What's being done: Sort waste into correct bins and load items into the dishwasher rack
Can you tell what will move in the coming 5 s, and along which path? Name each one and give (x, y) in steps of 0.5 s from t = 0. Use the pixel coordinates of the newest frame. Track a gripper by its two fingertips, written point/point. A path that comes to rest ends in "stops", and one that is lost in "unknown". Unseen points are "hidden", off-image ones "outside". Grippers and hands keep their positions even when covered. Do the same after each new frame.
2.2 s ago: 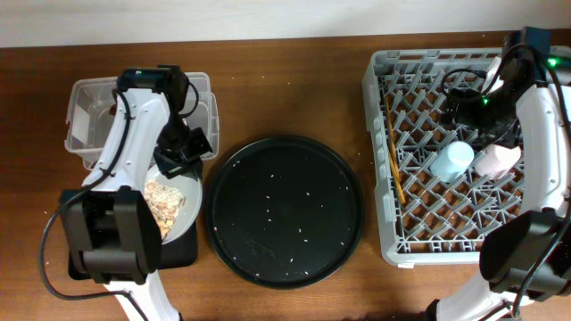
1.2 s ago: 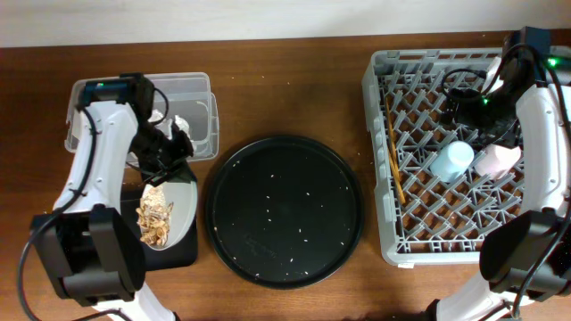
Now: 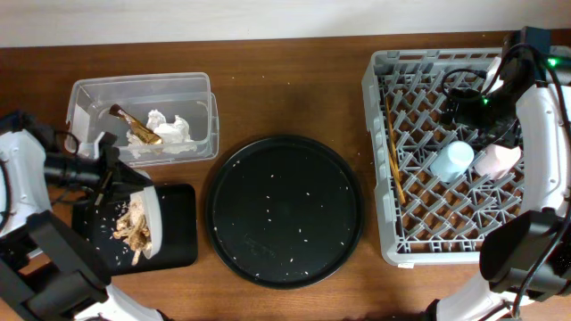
pale grey plate: (148, 214) (136, 214) (134, 209) (133, 203) (124, 202) (129, 206) (128, 203) (129, 208) (158, 205) (220, 190) (261, 185)
robot's left gripper: (152, 184)/(152, 184) (137, 184)/(137, 184) (136, 180)/(136, 180) (126, 170)/(126, 170) (100, 172)/(100, 172) (109, 177)/(109, 177) (105, 177)/(105, 177) (108, 179)/(108, 179) (155, 179)/(155, 179) (249, 170)/(249, 170) (309, 182)/(309, 182)

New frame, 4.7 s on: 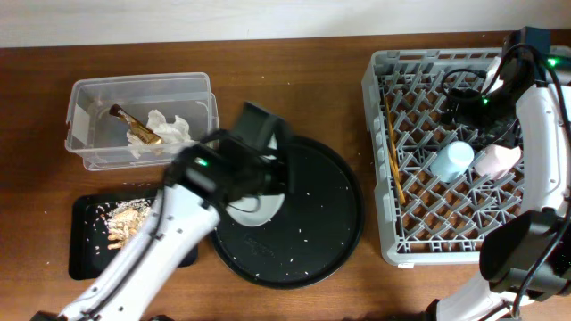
pale grey plate: (252, 183) (266, 186) (279, 191) (282, 193) (282, 193) (282, 193) (282, 193) (282, 193) (283, 185) (325, 136) (416, 70)
robot's left gripper: (283, 175)/(283, 175) (307, 188)/(307, 188) (296, 191)/(317, 193) (219, 164)/(247, 158) (94, 186)/(139, 153) stops
robot's right gripper: (441, 122)/(484, 138) (441, 122)/(484, 138) (441, 122)/(484, 138) (441, 122)/(484, 138) (418, 128)/(450, 149) (323, 157)/(367, 153) (301, 167)/(339, 159) (306, 189)/(327, 187) (317, 192)/(317, 192) (369, 129)/(370, 129) (460, 79)/(461, 79)

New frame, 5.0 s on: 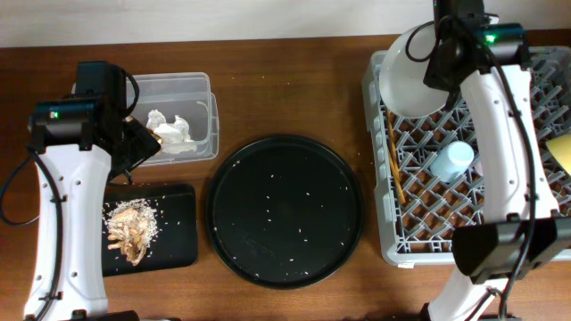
pale grey plate: (416, 70) (408, 78) (401, 82) stops
robot's right gripper: (460, 79)/(461, 79) (455, 78)/(455, 78) (433, 88)/(437, 88) (425, 75)/(426, 75) (417, 116)/(430, 118) (392, 224)/(444, 227) (373, 237)/(421, 244) (381, 208)/(427, 205) (396, 202)/(439, 195) (403, 189)/(444, 184) (400, 195)/(445, 191)

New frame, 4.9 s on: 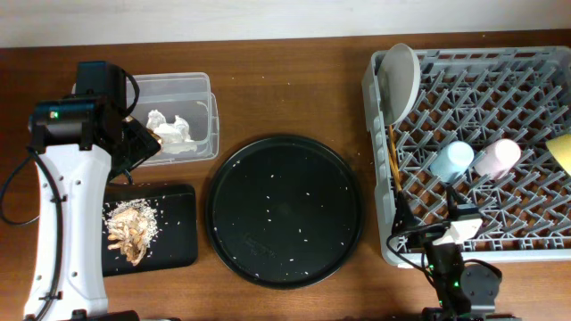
robot's left gripper: (94, 187)/(139, 154) (94, 187)/(139, 154) (94, 187)/(139, 154) (94, 187)/(139, 154) (97, 198)/(143, 166) (132, 179)/(181, 159) (162, 191)/(208, 189) (159, 192)/(206, 194) (153, 199)/(199, 199) (149, 200)/(197, 201) (147, 204)/(195, 203)
robot's right gripper: (401, 193)/(445, 188) (408, 192)/(453, 193) stops

